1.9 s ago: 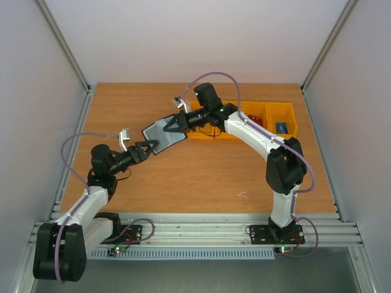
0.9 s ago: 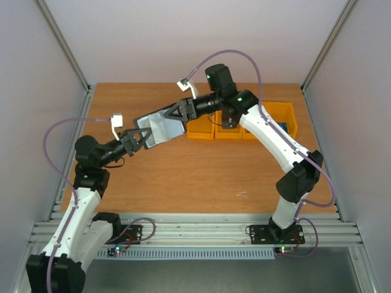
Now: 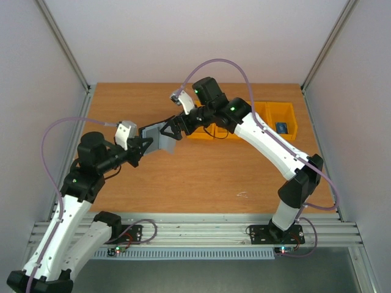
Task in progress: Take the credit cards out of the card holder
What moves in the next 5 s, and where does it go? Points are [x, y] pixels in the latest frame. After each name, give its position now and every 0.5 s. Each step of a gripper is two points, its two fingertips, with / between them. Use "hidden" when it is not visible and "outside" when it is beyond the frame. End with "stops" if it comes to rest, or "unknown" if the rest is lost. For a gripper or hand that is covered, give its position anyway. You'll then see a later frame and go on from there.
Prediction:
black card holder with clear sleeves: [158, 136] [164, 134] [169, 132] [171, 131] [170, 131] [164, 132] [153, 128] [153, 130] [155, 134] [159, 129] [161, 124]
first black VIP card: [152, 139] [155, 138] [159, 136] [161, 135] [160, 135] [162, 136] [153, 133] [160, 132] [169, 132] [170, 129] [169, 126]
robot's left gripper: [151, 138]/[152, 138] [156, 138]/[157, 138] [154, 133]/[157, 140] [149, 135]/[152, 140] [150, 131]/[154, 137] [155, 132]/[160, 143] [154, 134]/[155, 134] [138, 132]/[138, 133] [154, 136]/[154, 136] [154, 134]/[155, 135] [124, 125]/[136, 124]
robot's right gripper: [163, 135]/[172, 115] [176, 139]/[176, 117] [176, 131]/[176, 131] [181, 128]/[181, 127] [179, 131]/[178, 130] [172, 130]/[172, 129] [168, 137]/[166, 126] [172, 132]/[177, 113] [179, 137]/[178, 114] [177, 130]/[177, 129] [177, 123]/[177, 123]

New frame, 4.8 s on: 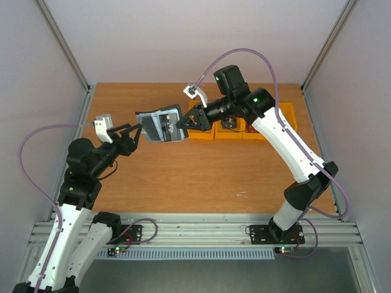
black card holder with clear sleeves: [161, 124] [159, 125] [153, 126] [146, 127] [147, 131] [150, 134] [152, 135] [157, 135] [169, 133] [180, 131] [155, 159]
first black VIP card: [170, 126] [167, 127] [161, 128] [153, 130] [155, 134] [158, 137] [159, 137] [159, 138] [157, 138] [144, 134] [139, 135]
second black VIP card: hidden hidden hidden hidden hidden hidden hidden hidden hidden [170, 136] [147, 163]
robot's left gripper: [129, 124]/[140, 124] [147, 128]/[152, 134] [152, 130]/[155, 134] [157, 132]/[158, 133] [158, 136]/[158, 136] [158, 138]/[159, 140] [157, 138]/[157, 138] [157, 141]/[157, 141] [156, 138]/[156, 138] [143, 136]/[143, 136] [138, 136]/[138, 136]
robot's right gripper: [177, 125]/[177, 124] [174, 124]/[174, 123] [164, 129]/[164, 129] [158, 128]/[158, 128] [162, 131]/[162, 131] [165, 134]/[165, 134] [168, 135]/[167, 134] [168, 138]/[168, 137] [177, 134]/[177, 133] [185, 130]/[185, 130] [162, 153]/[162, 153]

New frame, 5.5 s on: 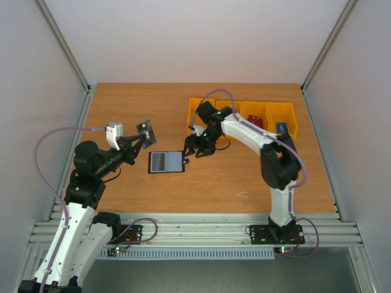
first black VIP card: [146, 134] [150, 133] [156, 133] [167, 132] [201, 127] [230, 122] stops
robot's left gripper: [145, 135]/[145, 135] [153, 137]/[153, 137] [153, 137]/[153, 137] [132, 138]/[145, 138] [121, 159]/[140, 153] [119, 160]/[138, 154] [119, 160]/[138, 154] [119, 160]/[138, 154] [118, 160]/[137, 154] [119, 162]/[138, 154] [128, 171]/[142, 159]
robot's right gripper: [184, 156]/[193, 152] [169, 133]/[168, 122] [161, 134]/[161, 134] [194, 108]/[194, 108] [229, 114]/[229, 114] [229, 116]/[229, 116] [226, 113]/[226, 113] [228, 110]/[228, 110] [230, 111]/[235, 110] [230, 104]/[237, 101] [172, 142]/[178, 135]

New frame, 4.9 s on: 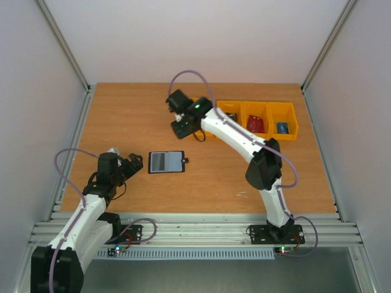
black card holder with clear sleeves: [167, 162] [167, 162] [173, 166] [178, 169] [183, 173] [189, 178] stops
second black VIP card: [158, 162] [159, 162] [164, 165] [170, 169] [175, 172] [181, 178] stops
robot's left gripper: [125, 169]/[141, 157] [131, 174]/[142, 160] [114, 173]/[125, 155] [115, 178]/[128, 162] [126, 175]/[141, 161] [131, 175]/[146, 162] [130, 175]/[145, 162] [124, 174]/[140, 160] [125, 173]/[141, 160] stops
robot's right gripper: [179, 132]/[184, 126] [164, 161]/[171, 154] [152, 165]/[166, 150] [157, 168]/[171, 153] [173, 180]/[189, 165] [171, 170]/[187, 156] [173, 177]/[188, 164] [173, 179]/[184, 168] [173, 177]/[187, 164] [175, 184]/[188, 174] [179, 181]/[186, 175]

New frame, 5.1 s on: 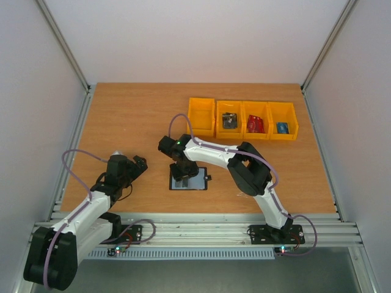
black card holder with clear sleeves: [188, 178] [188, 178] [187, 175] [181, 168] [175, 160] [167, 150] [153, 139] [159, 139] [166, 139] [167, 141] [169, 137]
second black VIP card: [181, 178] [181, 177] [180, 171] [178, 163] [173, 156] [166, 148] [156, 143] [165, 142] [179, 140] [180, 144] [180, 139]
robot's left gripper: [130, 172]/[145, 160] [136, 168]/[150, 156] [145, 162]/[158, 156] [153, 161]/[165, 158] [161, 144]/[168, 148] [166, 147]/[167, 147] [149, 137]/[149, 137] [153, 139]/[153, 139] [164, 137]/[164, 138] [163, 141]/[163, 141] [155, 125]/[161, 132]
robot's right gripper: [179, 181]/[186, 176] [183, 177]/[183, 177] [183, 171]/[183, 171] [181, 165]/[181, 165] [177, 151]/[177, 151] [169, 150]/[169, 149] [184, 150]/[192, 140] [180, 152]/[188, 137] [188, 157]/[194, 132] [187, 151]/[188, 136] [188, 146]/[188, 146]

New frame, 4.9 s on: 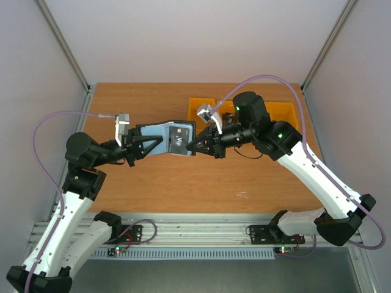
black card holder with clear sleeves: [166, 139] [178, 131] [167, 139] [164, 140] [165, 139] [163, 138] [166, 139] [170, 141] [174, 140] stops
second black VIP card: [178, 140] [187, 133] [176, 142] [173, 144] [174, 142] [171, 141] [170, 143] [172, 144] [176, 144] [177, 145] [179, 145]
robot's left gripper: [162, 134]/[162, 136] [143, 120]/[153, 127] [164, 138]/[166, 145] [166, 140]/[167, 143] [168, 139]/[168, 139] [169, 139]/[170, 141] [171, 141]/[171, 141] [172, 142]/[172, 143] [170, 145]/[170, 145] stops
robot's right gripper: [187, 147]/[187, 146] [193, 141]/[193, 140] [182, 150]/[182, 149] [182, 151]/[182, 150] [179, 152]/[179, 151] [180, 149]/[180, 148] [178, 149]/[178, 142] [178, 148]/[178, 147] [184, 147]/[184, 146] stops

